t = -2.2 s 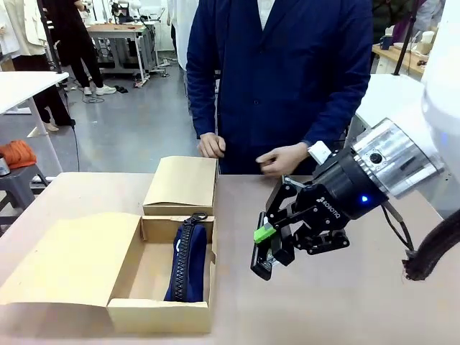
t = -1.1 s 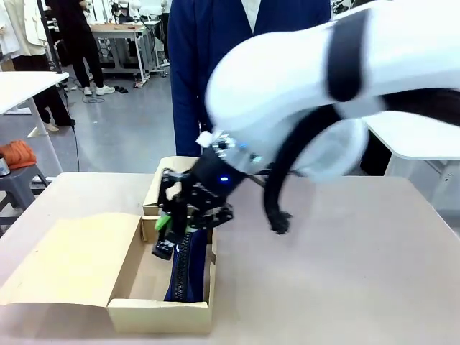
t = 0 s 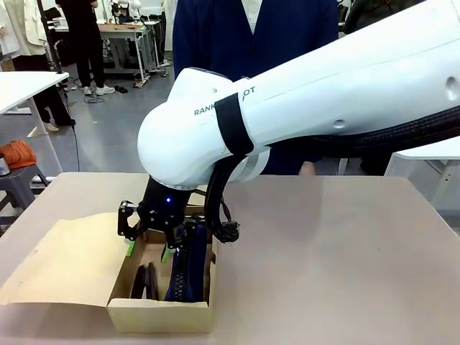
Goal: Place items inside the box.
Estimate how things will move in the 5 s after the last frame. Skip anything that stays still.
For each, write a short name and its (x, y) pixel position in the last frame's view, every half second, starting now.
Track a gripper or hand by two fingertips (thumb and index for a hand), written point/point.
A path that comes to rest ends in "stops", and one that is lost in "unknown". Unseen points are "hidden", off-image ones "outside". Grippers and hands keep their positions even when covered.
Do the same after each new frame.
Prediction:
hand on the right: (298, 179)/(303, 188) (311, 178)/(316, 187) stops
robot's left gripper: outside outside outside outside outside outside outside outside outside outside (5, 172)/(13, 187)
robot's right gripper: (160, 259)/(131, 252) (170, 248)/(126, 236) (216, 183)/(187, 143) (282, 184)/(274, 135) (282, 184)/(274, 135) (301, 193)/(300, 143) (367, 184)/(373, 136) (430, 230)/(439, 179) stops

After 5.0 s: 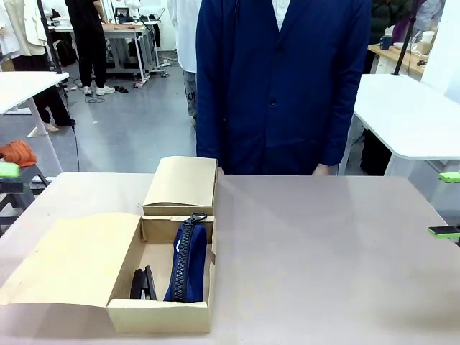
cardboard box with hinged lid: (119, 272) (119, 272) (119, 272) (119, 272) (119, 272) (118, 269) (123, 259) (151, 262) (165, 268) stops
hand on the left: (223, 177)/(218, 185) (223, 177)/(218, 185) (223, 177)/(218, 185) (223, 177)/(218, 185) (223, 177)/(218, 185) (223, 177)/(218, 185) (223, 177)/(218, 186) (224, 178)/(219, 187) (229, 180)/(224, 188) (237, 180)/(232, 189) (242, 180)/(237, 188)
hand on the right: (311, 179)/(316, 188) (310, 179)/(316, 188) (311, 179)/(316, 188) (311, 179)/(316, 188) (312, 179)/(317, 188) (313, 179)/(318, 188) (315, 179)/(320, 188) (318, 180)/(323, 189) (323, 181)/(327, 189) (329, 182)/(333, 190) (335, 182)/(339, 191)
robot's left gripper: (5, 172)/(13, 187) (13, 223)/(23, 200) (14, 229)/(25, 205) outside/(2, 223) (7, 274)/(22, 243) (37, 268)/(53, 239) (25, 237)/(49, 206) (84, 209)/(102, 177) (176, 234)/(184, 204) (198, 260)/(204, 228) (196, 257)/(202, 226)

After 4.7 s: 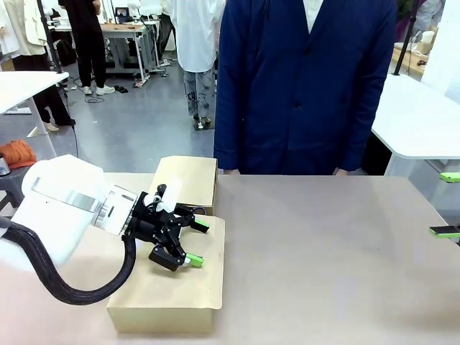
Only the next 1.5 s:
hand on the left: (240, 180)/(235, 189) (243, 179)/(238, 188) (232, 180)/(227, 189) (228, 181)/(223, 190)
hand on the right: (332, 182)/(336, 190) (336, 183)/(341, 191) (324, 183)/(328, 191) (321, 182)/(325, 191)
robot's left gripper: (198, 260)/(204, 228) (180, 240)/(188, 211) (56, 201)/(79, 195) outside/(12, 197)

